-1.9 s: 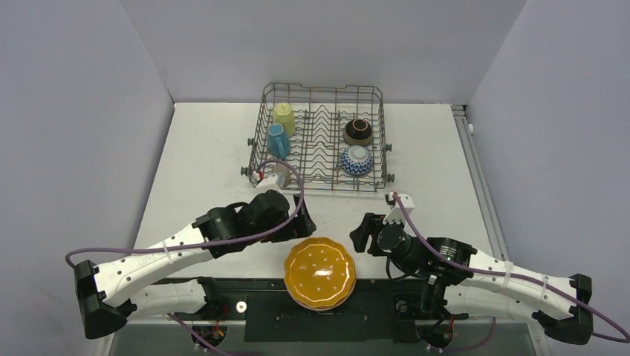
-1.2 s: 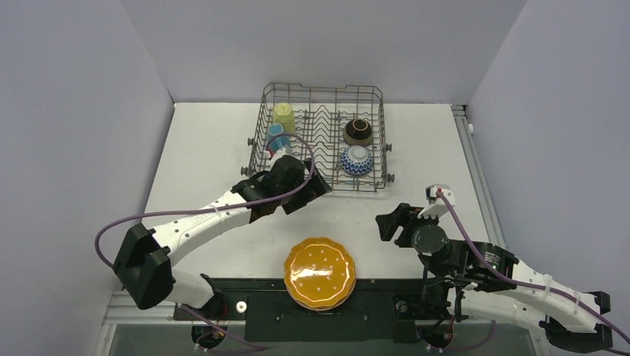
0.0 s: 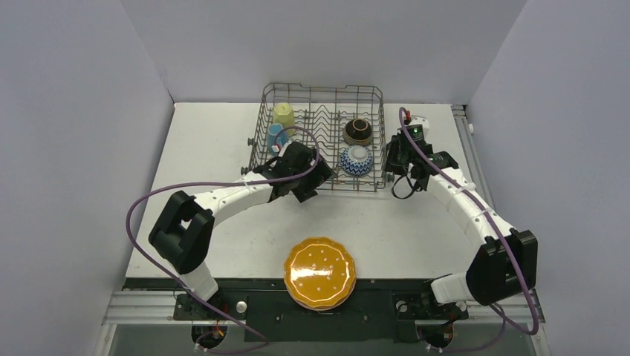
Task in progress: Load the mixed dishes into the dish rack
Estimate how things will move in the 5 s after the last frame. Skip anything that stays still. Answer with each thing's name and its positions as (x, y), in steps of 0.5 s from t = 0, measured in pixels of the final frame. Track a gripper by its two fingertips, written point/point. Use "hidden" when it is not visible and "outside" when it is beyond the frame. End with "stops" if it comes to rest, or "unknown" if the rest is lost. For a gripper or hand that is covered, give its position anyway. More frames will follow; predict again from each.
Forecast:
wire dish rack: (319, 139) (319, 139) (319, 139) (319, 139) (312, 143) (306, 148) (296, 152) (290, 154) stops
blue mug: (278, 141) (278, 141) (278, 140) (278, 139) (272, 139) (266, 139) (258, 136) (253, 134) stops
yellow-green mug: (283, 119) (283, 119) (284, 119) (284, 118) (283, 119) (282, 120) (276, 119) stops
small grey cup: hidden hidden hidden hidden hidden hidden (244, 164) (235, 160) (230, 157) stops
blue and white patterned bowl: (356, 160) (356, 160) (356, 161) (355, 162) (344, 172) (332, 182) (316, 190) (304, 193) (298, 194) stops
dark brown bowl: (358, 132) (358, 132) (358, 132) (358, 134) (352, 143) (345, 153) (336, 161) (329, 165) (324, 167) (322, 169) (321, 171)
robot's left gripper: (316, 192)/(335, 176) (316, 191)/(335, 175) (314, 191)/(333, 175) (310, 197)/(329, 181) (301, 200)/(320, 183) (291, 208)/(311, 192) (276, 215)/(293, 203) (264, 213)/(277, 205) (266, 209)/(268, 208) (263, 209)/(265, 208) (259, 209)/(262, 208)
robot's right gripper: (390, 165)/(401, 167) (386, 156)/(395, 157) (385, 161)/(389, 161) (384, 164)/(386, 164) (373, 177)/(376, 178) (354, 191)/(357, 191) (330, 200)/(334, 200) (313, 204)/(317, 204) (302, 207)/(306, 207) (300, 206)/(313, 203) (335, 169)/(351, 166)

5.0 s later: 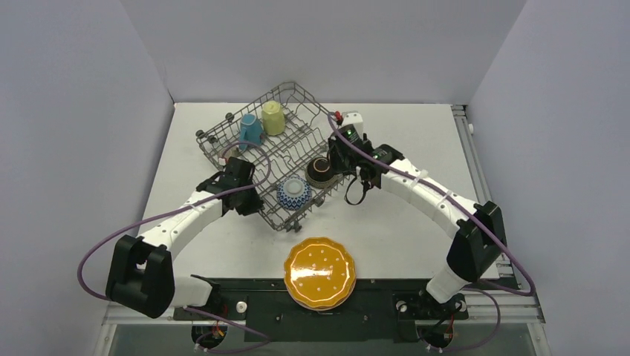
wire dish rack: (286, 155) (288, 158) (289, 161) (289, 162) (294, 162) (305, 160) (318, 156) (323, 152) (322, 147) (317, 147) (313, 150)
blue mug: (250, 131) (252, 133) (253, 136) (254, 137) (260, 134) (276, 128) (292, 122) (304, 116) (306, 112) (301, 112) (297, 114)
yellow-green mug: (273, 117) (275, 120) (277, 123) (278, 124) (284, 123) (302, 121) (320, 118) (330, 114) (333, 111) (328, 112) (323, 114)
small grey cup: (229, 155) (230, 158) (230, 160) (230, 161) (235, 157) (248, 147) (262, 136) (272, 126) (273, 121) (269, 123) (263, 127)
blue and white patterned bowl: (293, 193) (294, 196) (295, 199) (295, 201) (296, 200) (299, 200) (301, 194) (303, 187) (300, 181) (294, 181) (291, 184)
dark brown bowl: (321, 171) (322, 175) (323, 178) (324, 180) (326, 182) (332, 186) (336, 186) (338, 183) (335, 179) (330, 180) (327, 183)
robot's left gripper: (260, 210)/(262, 208) (261, 214)/(264, 213) (259, 217)/(263, 216) (259, 217)/(263, 216) (257, 216)/(260, 215) (256, 207)/(260, 207) (258, 195)/(261, 195) (261, 181)/(263, 180) (260, 173)/(262, 173) (253, 173)/(255, 172) (248, 177)/(250, 177)
robot's right gripper: (338, 165)/(354, 163) (358, 141)/(375, 139) (356, 144)/(372, 141) (364, 147)/(369, 147) (368, 150)/(373, 149) (380, 160)/(385, 160) (388, 170)/(393, 171) (392, 171)/(396, 172) (390, 169)/(394, 170) (383, 170)/(387, 171) (379, 173)/(383, 174)

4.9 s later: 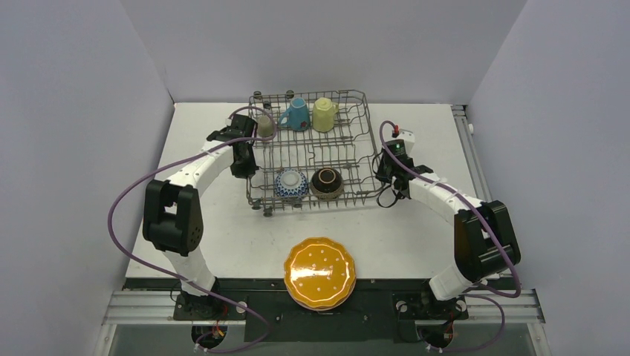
robot's left gripper: (248, 177)/(250, 177) (254, 184)/(256, 184) (256, 189)/(261, 188) (248, 193)/(263, 188) (235, 187)/(264, 179) (233, 190)/(262, 183) (236, 189)/(264, 183) (243, 208)/(271, 205) (257, 241)/(283, 240) (271, 258)/(291, 257) (284, 259)/(295, 259)
robot's right gripper: (379, 173)/(383, 174) (383, 166)/(387, 167) (385, 163)/(389, 164) (378, 164)/(391, 167) (384, 151)/(402, 155) (392, 151)/(415, 157) (391, 164)/(415, 172) (382, 183)/(406, 186) (356, 214)/(380, 212) (350, 228)/(374, 225) (353, 231)/(377, 228)

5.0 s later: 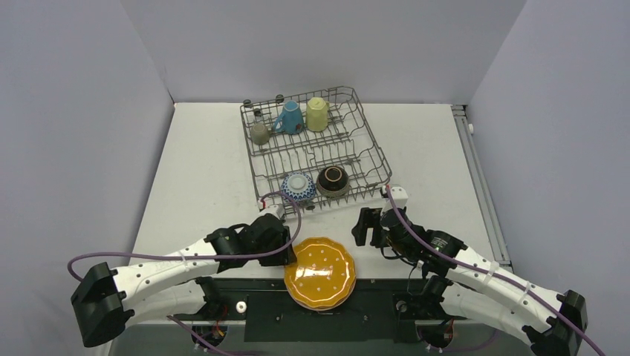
orange dotted plate: (320, 272) (321, 270) (318, 266) (312, 264) (308, 265) stops
robot's left gripper: (284, 260)/(295, 259) (288, 262)/(290, 262) (286, 261)/(287, 261) (277, 259)/(279, 259) (271, 265)/(273, 264) (271, 268)/(272, 268) (271, 269)/(273, 268) (272, 270)/(273, 269) (268, 272)/(269, 272) (268, 272)/(270, 272) (268, 267)/(277, 266)
robot's right gripper: (353, 231)/(377, 228) (354, 233)/(377, 231) (354, 234)/(378, 231) (350, 236)/(372, 233) (332, 252)/(353, 246) (321, 257)/(342, 252) (314, 259)/(333, 255) (314, 258)/(328, 258) (318, 256)/(321, 256) stops

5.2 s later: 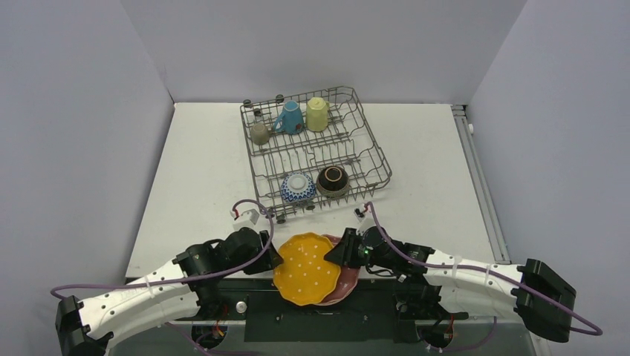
orange dotted plate: (306, 268) (318, 255) (333, 221) (344, 184) (352, 150) (358, 133) (359, 126) (355, 123) (355, 120) (356, 123) (353, 126)
robot's left gripper: (269, 262)/(281, 260) (265, 241)/(288, 238) (254, 219)/(280, 218) (251, 212)/(276, 212) (248, 212)/(275, 214) (246, 212)/(273, 215) (245, 212)/(272, 214) stops
robot's right gripper: (325, 256)/(329, 256) (337, 246)/(341, 247) (354, 218)/(359, 219) (375, 169)/(380, 170) (375, 140)/(381, 141) (378, 126)/(384, 128) (381, 114)/(388, 114) (372, 107)/(379, 107) (361, 106)/(367, 104) (362, 108)/(368, 106) (358, 114)/(363, 112)

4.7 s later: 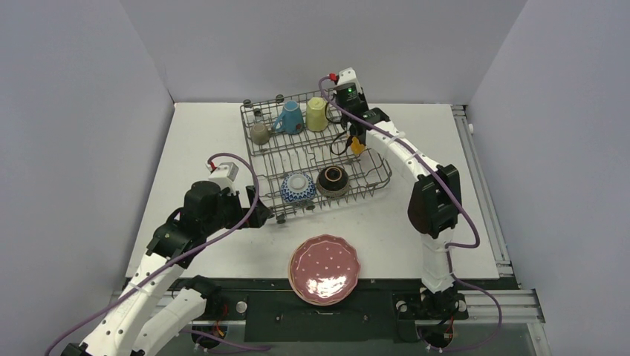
robot's left gripper: (242, 210)/(269, 211) (242, 210)/(269, 210) (241, 210)/(269, 210) (241, 210)/(269, 210) (241, 210)/(269, 210) (241, 210)/(268, 210) (241, 211)/(268, 210) (241, 211)/(268, 210) (242, 211)/(269, 210) (257, 219)/(282, 222) (282, 245)/(304, 248)
robot's right gripper: (359, 114)/(365, 112) (356, 115)/(362, 113) (355, 115)/(360, 113) (354, 120)/(359, 119) (353, 121)/(359, 119) (347, 121)/(360, 119) (346, 108)/(364, 107) (353, 109)/(376, 111) (365, 139)/(386, 141) (368, 181)/(387, 183) (366, 217)/(382, 218)

